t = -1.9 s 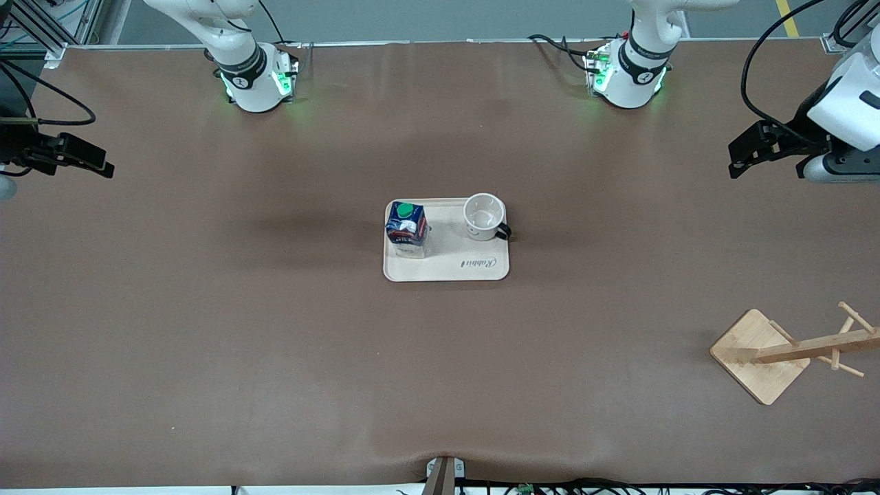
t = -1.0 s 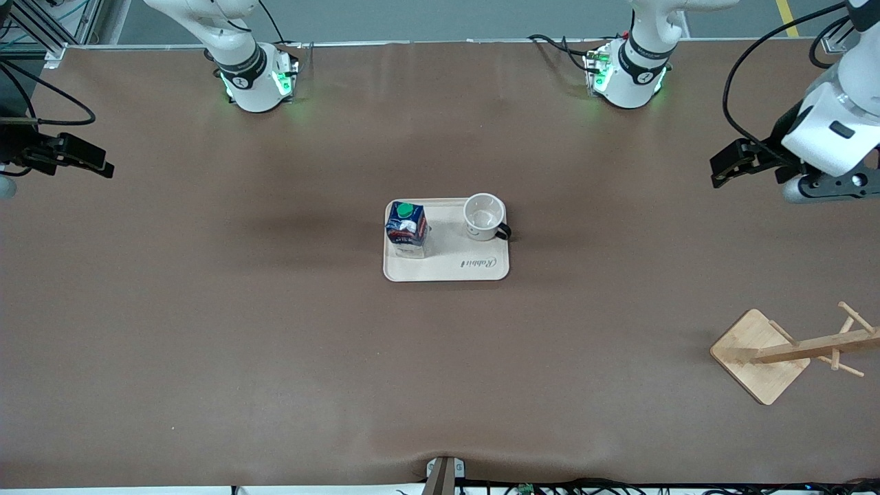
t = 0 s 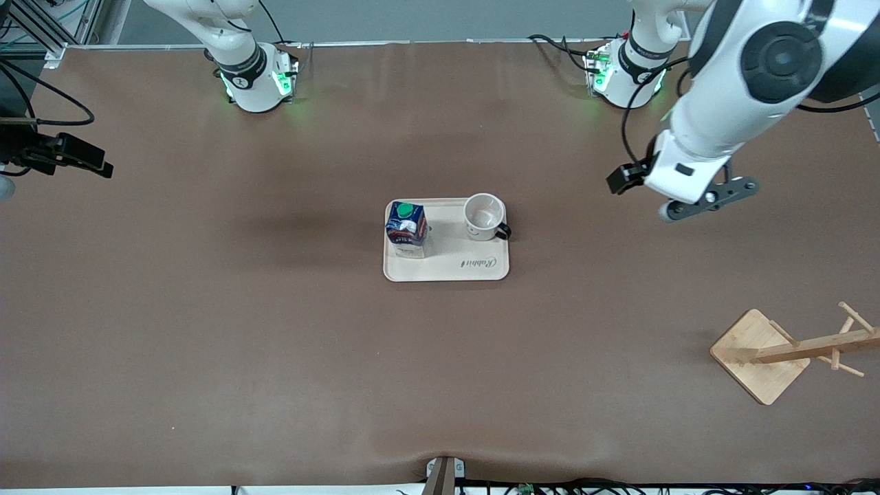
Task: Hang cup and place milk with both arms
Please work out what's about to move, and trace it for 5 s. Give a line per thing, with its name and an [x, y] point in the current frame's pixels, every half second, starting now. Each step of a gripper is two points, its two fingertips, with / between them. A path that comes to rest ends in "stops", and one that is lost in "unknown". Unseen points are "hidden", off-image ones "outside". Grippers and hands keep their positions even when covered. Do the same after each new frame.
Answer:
robot's left gripper: [621, 188]/[669, 172] [572, 200]/[612, 179] [553, 201]/[590, 179] [541, 204]/[577, 181] [527, 209]/[560, 186] [511, 212]/[541, 188] [494, 217]/[521, 193] [484, 216]/[511, 193] [480, 212]/[507, 190] [486, 210]/[500, 198] [490, 208]/[492, 206]
robot's right gripper: [56, 170]/[109, 172] [55, 170]/[108, 172] [54, 170]/[107, 172] [53, 170]/[106, 172] [52, 170]/[105, 172] [43, 168]/[95, 172] [54, 164]/[105, 167] [68, 185]/[111, 189] [63, 182]/[105, 187] [113, 225]/[151, 229] [178, 232]/[217, 237]

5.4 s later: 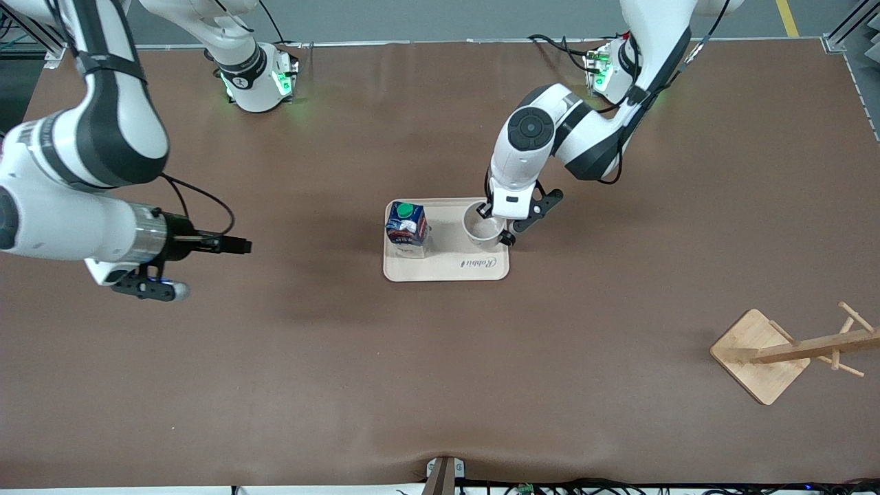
white smiley cup: [484, 224] [519, 231] [590, 248] [658, 262] [701, 265] [737, 260] [777, 271] [780, 271] [801, 264] [823, 272] [836, 282]
blue milk carton: [407, 228] [407, 228] [407, 228] [407, 228] [409, 228] [393, 233] [305, 250] [216, 250] [176, 234] [185, 235] [190, 235]
robot's left gripper: [495, 211]/[497, 209] [534, 217]/[536, 216] [605, 234]/[608, 233] [684, 254]/[688, 254] [734, 263]/[738, 264] [768, 260]/[772, 261] [812, 276]/[816, 278] [813, 280]/[817, 283] [836, 276]/[840, 278] [863, 279]/[867, 282] [873, 294]/[877, 297]
robot's right gripper: [208, 242]/[246, 247] [271, 244]/[311, 249] [346, 223]/[387, 229] [376, 226]/[415, 233] [389, 220]/[426, 225] [390, 221]/[412, 226] [278, 243]/[297, 251] [180, 243]/[197, 252] [136, 227]/[153, 233] [133, 226]/[167, 236] [137, 226]/[173, 236]

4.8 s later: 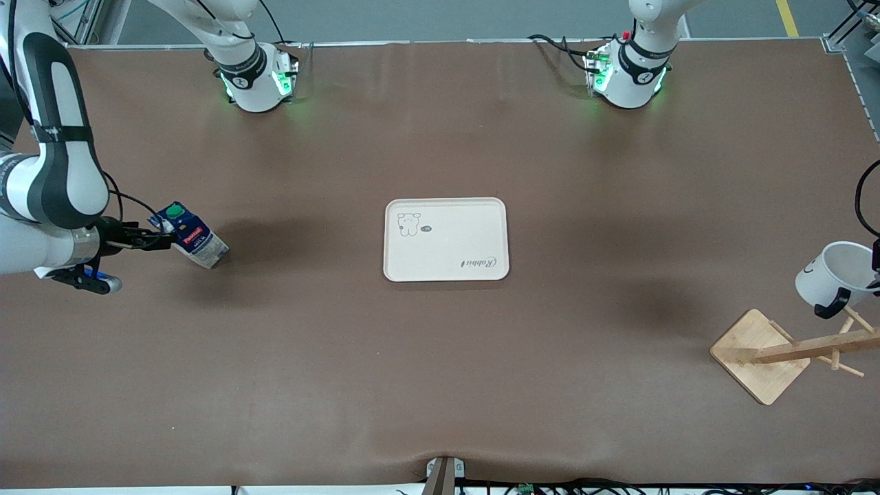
white smiley cup: [835, 276] [839, 288] [847, 295] [825, 332] [823, 327] stops
robot's left gripper: [874, 288]/[878, 290] [877, 298]/outside outside [869, 303]/outside [828, 294]/outside [801, 266]/[863, 279] [782, 233]/[845, 236] [793, 199]/[861, 198] [787, 176]/[857, 176] [775, 154]/[844, 153] [771, 136]/[838, 134]
robot's right gripper: [136, 226]/[172, 236] [127, 222]/[164, 229] [65, 210]/[107, 218] [58, 199]/[104, 205] [77, 159]/[128, 166] [69, 129]/[119, 137] [15, 117]/[68, 126] stops

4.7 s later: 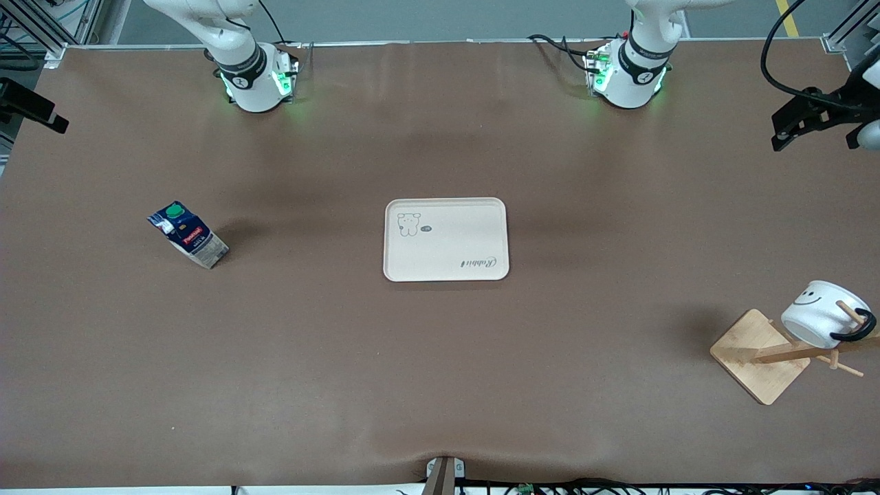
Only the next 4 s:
robot's left gripper: [777, 147]/[845, 145] [769, 136]/[836, 134] [769, 140]/[835, 138] [762, 148]/[825, 144] [748, 155]/[809, 152] [742, 156]/[803, 153] [742, 156]/[802, 153] stops

